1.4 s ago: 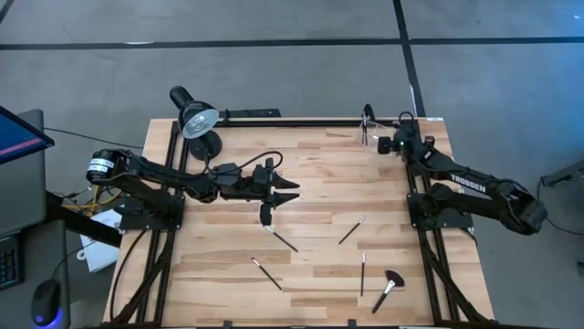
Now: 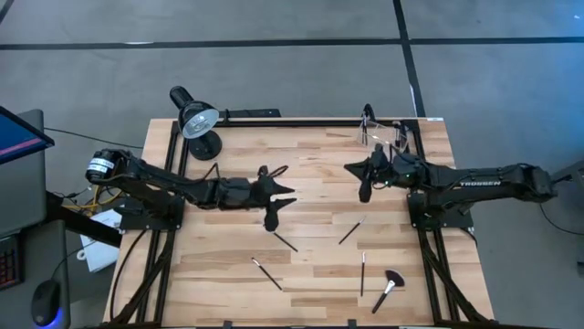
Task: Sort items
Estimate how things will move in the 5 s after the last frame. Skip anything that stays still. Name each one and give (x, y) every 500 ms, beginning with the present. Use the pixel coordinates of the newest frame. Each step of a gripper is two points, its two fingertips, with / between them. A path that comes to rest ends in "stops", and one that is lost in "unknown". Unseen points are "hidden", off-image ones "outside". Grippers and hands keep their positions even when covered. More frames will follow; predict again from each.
robot's left gripper: (295, 191)/(296, 199) (288, 207)/(290, 214) (284, 237)/(284, 242) (281, 251)/(281, 254) (287, 245)/(287, 249) (275, 242)/(275, 246) (268, 226)/(267, 232) (270, 228)/(268, 234) (271, 226)/(269, 232) (274, 229)/(272, 234) (277, 227)/(275, 233)
robot's right gripper: (344, 166)/(344, 166) (338, 185)/(338, 185) (327, 217)/(327, 217) (325, 230)/(325, 230) (332, 244)/(332, 244) (330, 244)/(330, 244) (334, 252)/(334, 252) (325, 239)/(325, 239) stops

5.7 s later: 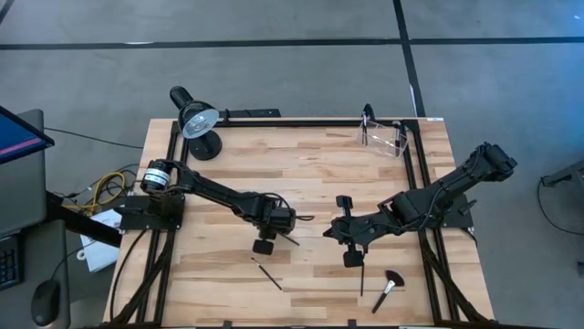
thin black makeup brush: (282, 236) (283, 232) (279, 224) (276, 227) (278, 226) (281, 228) (283, 228) (286, 220) (295, 176) (329, 134) (361, 117)
robot's left gripper: (274, 228)/(273, 232) (270, 230)/(270, 231) (270, 221)/(270, 222) (267, 221)/(266, 221) (276, 218)/(275, 219) (280, 222)/(280, 222) (283, 223)/(282, 223) (285, 223)/(282, 226) (280, 218)/(281, 225) (279, 180)/(282, 187) (283, 164)/(285, 170)
robot's right gripper: (324, 235)/(324, 235) (324, 236)/(324, 236) (324, 223)/(324, 223) (310, 208)/(310, 207) (283, 229)/(281, 224) (281, 229)/(279, 224) (281, 230)/(280, 227) (280, 223)/(280, 222) (287, 179)/(287, 179) (328, 134)/(329, 133) (356, 113)/(356, 113)

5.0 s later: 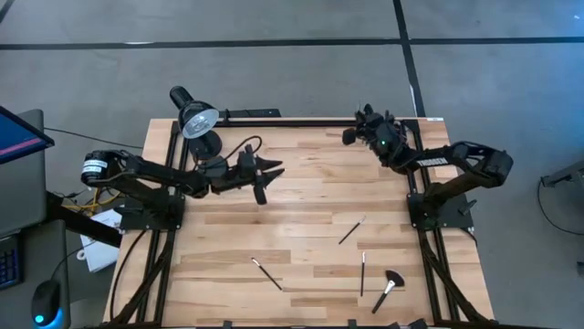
thin black makeup brush: (361, 117) (370, 114) (371, 117) (368, 121) (365, 126) stops
robot's left gripper: (283, 164)/(285, 170) (282, 159)/(284, 165) (282, 160)/(284, 166) (282, 159)/(284, 165) (281, 155)/(283, 161) (281, 155)/(283, 161) (293, 183)/(294, 190) (273, 240)/(271, 247) (267, 269)/(263, 275) (260, 269)/(257, 273) (262, 264)/(259, 269)
robot's right gripper: (356, 113)/(356, 113) (366, 113)/(367, 112) (369, 114)/(370, 114) (364, 120)/(365, 120) (361, 123)/(364, 122) (361, 120)/(365, 119) (342, 165)/(345, 162) (332, 193)/(334, 189) (333, 207)/(333, 202) (333, 215)/(334, 210) (322, 226)/(323, 221)

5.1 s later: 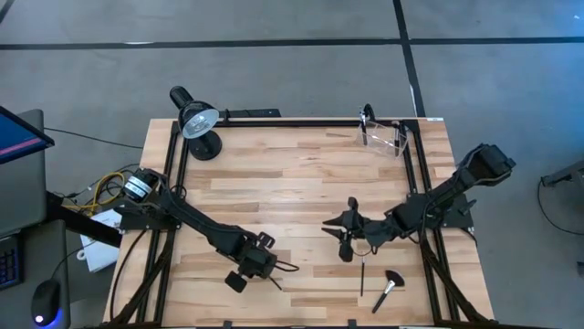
thin black makeup brush: (266, 273) (266, 273) (266, 273) (268, 272) (271, 257) (275, 244) (282, 246) (286, 246) (297, 218) (308, 190) (326, 162)
robot's left gripper: (261, 266)/(258, 271) (262, 264)/(259, 269) (262, 264)/(259, 268) (259, 265)/(258, 265) (267, 249)/(267, 250) (272, 235)/(271, 236) (278, 237)/(278, 237) (280, 236)/(279, 236) (281, 237)/(279, 238) (285, 232)/(283, 239) (301, 213)/(301, 219)
robot's right gripper: (322, 228)/(323, 224) (322, 229)/(323, 224) (323, 229)/(324, 224) (322, 229)/(323, 224) (310, 230)/(311, 226) (286, 243)/(286, 239) (279, 244)/(278, 238) (276, 242)/(276, 240) (278, 240)/(277, 240) (287, 210)/(287, 210) (327, 157)/(327, 156)

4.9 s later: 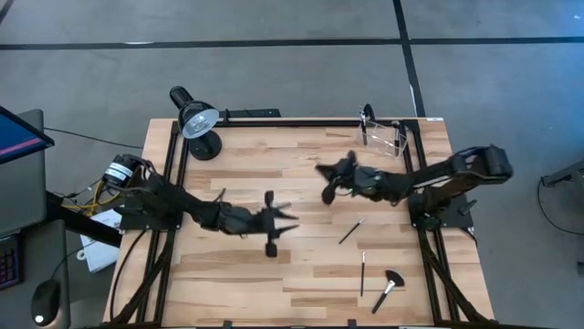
thin black makeup brush: (318, 167) (359, 139) (371, 123) (378, 115) (372, 112) (373, 114) hidden hidden hidden hidden hidden
robot's left gripper: (299, 221)/(300, 227) (301, 196)/(302, 201) (299, 197)/(299, 203) (299, 196)/(299, 201) (296, 198)/(296, 203) (296, 196)/(296, 202) (296, 196)/(296, 201) (296, 196)/(296, 201) (296, 196)/(296, 201) (296, 195)/(296, 200) (307, 196)/(307, 201)
robot's right gripper: (316, 167)/(316, 166) (357, 139)/(357, 139) (369, 120)/(369, 120) (374, 108)/(374, 108) (365, 105)/(365, 105) (367, 109)/(367, 108) (366, 110)/(368, 109) (366, 110)/(368, 109) (363, 106)/(365, 106) (363, 109)/(365, 108) (348, 144)/(350, 143)

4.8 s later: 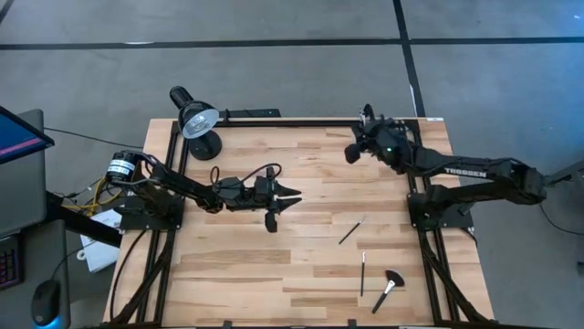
robot's left gripper: (301, 194)/(301, 199) (314, 194)/(314, 200) (316, 196)/(316, 202) (314, 184)/(314, 190) (301, 181)/(300, 187) (281, 187)/(281, 192) (270, 197)/(268, 203) (253, 191)/(251, 197) (251, 187)/(250, 193) (251, 191)/(249, 198) (251, 195)/(249, 201)
robot's right gripper: (351, 128)/(353, 127) (351, 174)/(353, 172) (359, 199)/(361, 198) (361, 220)/(363, 219) (362, 221)/(364, 220) (363, 223)/(365, 222) (357, 246)/(360, 245) (362, 265)/(365, 264) stops

